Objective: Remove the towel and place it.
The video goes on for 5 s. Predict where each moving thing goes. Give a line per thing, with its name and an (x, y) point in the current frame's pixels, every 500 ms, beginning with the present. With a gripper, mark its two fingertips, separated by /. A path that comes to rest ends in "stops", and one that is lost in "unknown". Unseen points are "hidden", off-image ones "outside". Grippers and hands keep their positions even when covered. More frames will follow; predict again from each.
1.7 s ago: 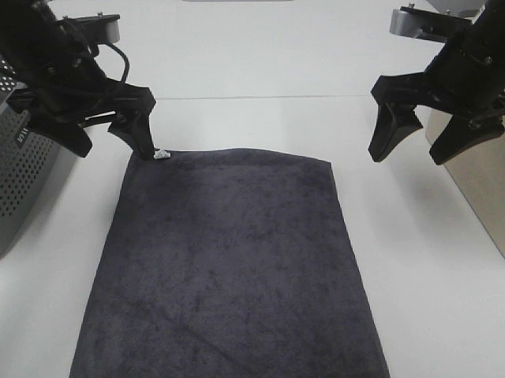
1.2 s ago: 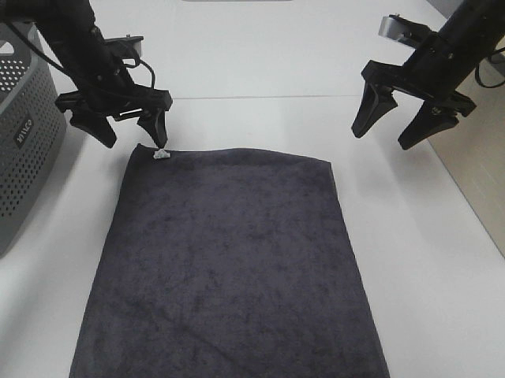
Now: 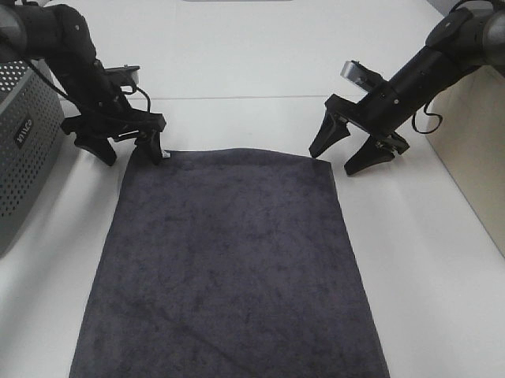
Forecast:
dark grey towel: (230, 277) (230, 277) (230, 277) (230, 277) (234, 278) (248, 267) (252, 250) (252, 233) (251, 238) (251, 248) (251, 248)
left gripper: (111, 164)/(157, 163) (111, 164)/(157, 163) (122, 164)/(166, 161) (150, 162)/(190, 159) (178, 165)/(181, 165) (179, 135)/(183, 134) (179, 90)/(184, 88) (191, 60)/(196, 58) (193, 70)/(199, 67) (192, 89)/(200, 85) (193, 86)/(202, 81)
right gripper: (313, 155)/(349, 173) (307, 154)/(342, 170) (309, 154)/(344, 166) (279, 160)/(312, 162) (303, 169)/(306, 169) (305, 128)/(309, 128) (305, 82)/(310, 82) (306, 51)/(311, 53) (298, 58)/(309, 64) (289, 74)/(306, 84) (284, 72)/(302, 82)

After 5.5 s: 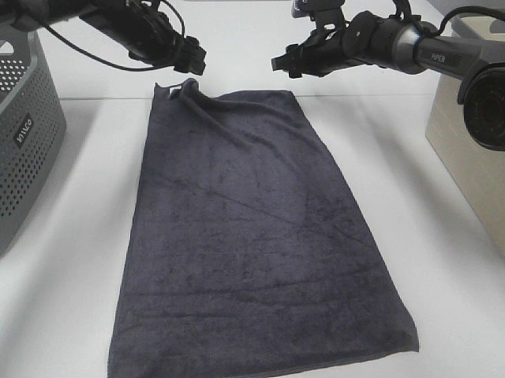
left gripper: (195, 74)/(203, 71) (138, 24)/(152, 13) (134, 22)/(148, 9) (134, 23)/(148, 10) (134, 23)/(148, 10) (134, 24)/(148, 11) (131, 31)/(146, 16) (129, 38)/(144, 21) outside outside outside
right gripper: (274, 66)/(293, 76) (262, 89)/(279, 96) (263, 113)/(281, 118) (266, 112)/(283, 118) (271, 111)/(289, 116) (276, 105)/(293, 110) (277, 85)/(291, 87) (278, 65)/(288, 64) outside outside outside

